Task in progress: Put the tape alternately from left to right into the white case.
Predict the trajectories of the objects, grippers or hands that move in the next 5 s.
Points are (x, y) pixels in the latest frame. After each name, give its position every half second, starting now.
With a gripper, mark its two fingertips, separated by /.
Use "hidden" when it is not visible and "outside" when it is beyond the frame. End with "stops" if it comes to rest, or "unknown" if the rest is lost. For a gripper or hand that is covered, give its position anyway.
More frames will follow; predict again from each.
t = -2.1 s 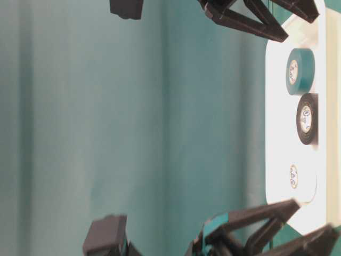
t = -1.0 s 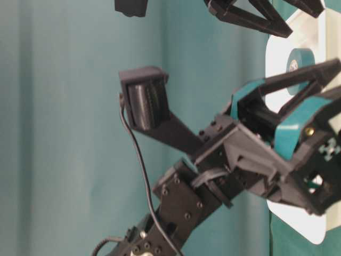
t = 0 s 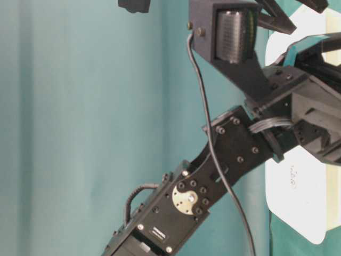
yellow tape roll: hidden hidden hidden hidden (327, 86) (302, 146) (289, 186) (296, 187) (305, 181) (315, 175) (317, 174)
robot's left gripper: outside outside outside outside outside (295, 146)/(308, 153) (287, 189)/(297, 194) (287, 191)/(297, 196) (277, 187)/(314, 205) (276, 188)/(313, 206) (272, 205)/(312, 235)

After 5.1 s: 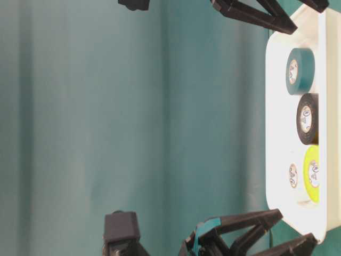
robot's left gripper: (273, 210)/(312, 241) (293, 233)/outside (291, 230)/outside (287, 226)/outside (280, 219)/(318, 255) (280, 219)/(318, 255) (288, 220)/outside (289, 221)/outside (292, 224)/outside (294, 225)/outside (294, 225)/outside
robot's right gripper: (322, 6)/(293, 28) (321, 7)/(293, 28) outside/(300, 21) outside outside outside outside outside outside outside outside

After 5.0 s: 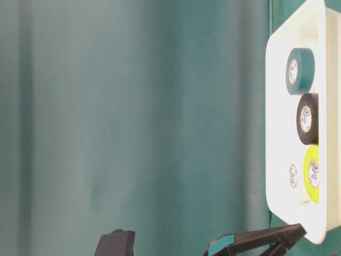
blue tape roll: hidden (315, 19) (291, 76) (275, 110) (276, 113) (276, 116) (281, 118) (288, 118) (295, 119) stops
robot's right gripper: outside (300, 23)/(299, 23) (278, 80)/(276, 78) (265, 110)/(264, 109) (264, 117)/(263, 115) (267, 118)/(266, 115) (267, 118)/(266, 116) (272, 125)/(261, 107) (274, 126)/(261, 106) (283, 113)/(267, 98) (301, 89)/(279, 85)

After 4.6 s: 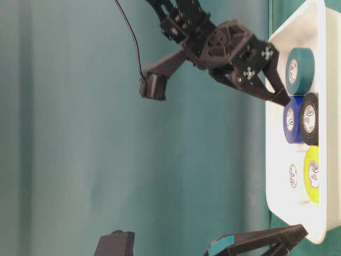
robot's left gripper: (295, 226)/outside (295, 226)/outside (295, 226)/outside (303, 234)/outside outside outside outside outside outside outside outside
robot's right gripper: (286, 109)/(269, 96) (307, 82)/(283, 82) outside/(311, 59) outside/(312, 59) outside/(312, 59) outside/(312, 59) outside/(312, 60) outside/(309, 63) stops

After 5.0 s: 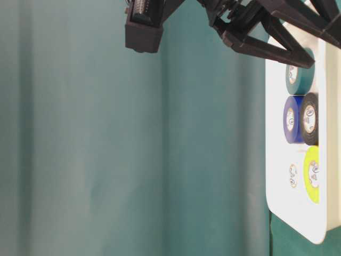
red tape roll: hidden hidden (324, 255) (310, 199) (288, 137) (279, 99) (283, 86) (298, 75) (308, 68) stops
robot's left gripper: outside outside outside (290, 199)/(299, 203) (267, 134)/(273, 133) (261, 100)/(267, 97) (265, 88)/(271, 85) (258, 92)/(278, 81) (257, 93)/(281, 80) (257, 120)/(282, 114) (264, 152)/(293, 156)
robot's right gripper: outside/(309, 63) outside/(311, 62) outside/(311, 62) outside/(316, 61) outside/(324, 59) outside/(332, 59) stops

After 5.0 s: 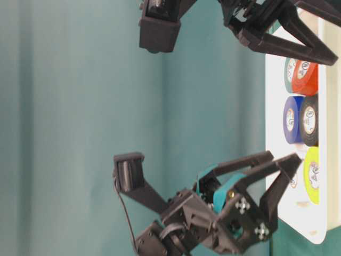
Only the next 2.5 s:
robot's left gripper: (264, 153)/(293, 157) (282, 184)/(319, 204) (295, 236)/outside (291, 249)/outside outside outside
robot's right gripper: outside/(332, 59) outside/(333, 59) outside/(332, 59) outside/(330, 62) outside/(329, 64) outside/(305, 58)

